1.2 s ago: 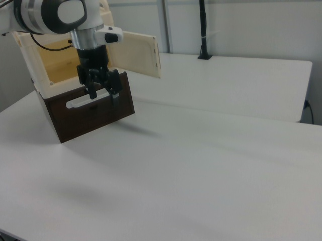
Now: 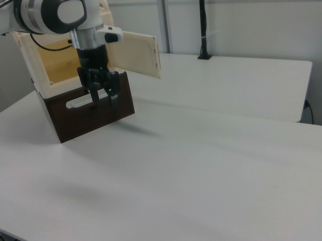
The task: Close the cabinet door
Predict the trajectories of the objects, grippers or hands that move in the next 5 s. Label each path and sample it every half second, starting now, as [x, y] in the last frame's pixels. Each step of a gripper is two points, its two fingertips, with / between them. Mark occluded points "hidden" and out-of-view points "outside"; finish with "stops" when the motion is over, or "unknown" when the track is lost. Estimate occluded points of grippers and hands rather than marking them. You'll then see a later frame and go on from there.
gripper: [115, 105]/[97, 100] [107, 106]/[106, 106] [110, 103]/[110, 103] [130, 63]/[130, 63] [134, 21]/[133, 21] [143, 15]/[143, 15] [146, 29]/[145, 29] [144, 33]/[144, 33] [144, 28]/[144, 28] [149, 26]/[149, 26] [153, 31]/[153, 31]

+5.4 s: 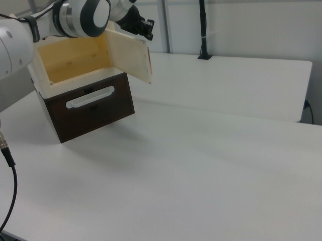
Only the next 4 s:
cream cabinet door with orange handle: [129, 55] [111, 57] [94, 60] [82, 59] [77, 57] stops
gripper: [151, 38]/[151, 38] [136, 46]/[136, 46] [93, 61]/[93, 61] [66, 61]/[66, 61] [55, 52]/[54, 52] [60, 54]/[59, 54] [96, 81]/[95, 81] [108, 104]/[107, 104] [111, 103]/[100, 101]

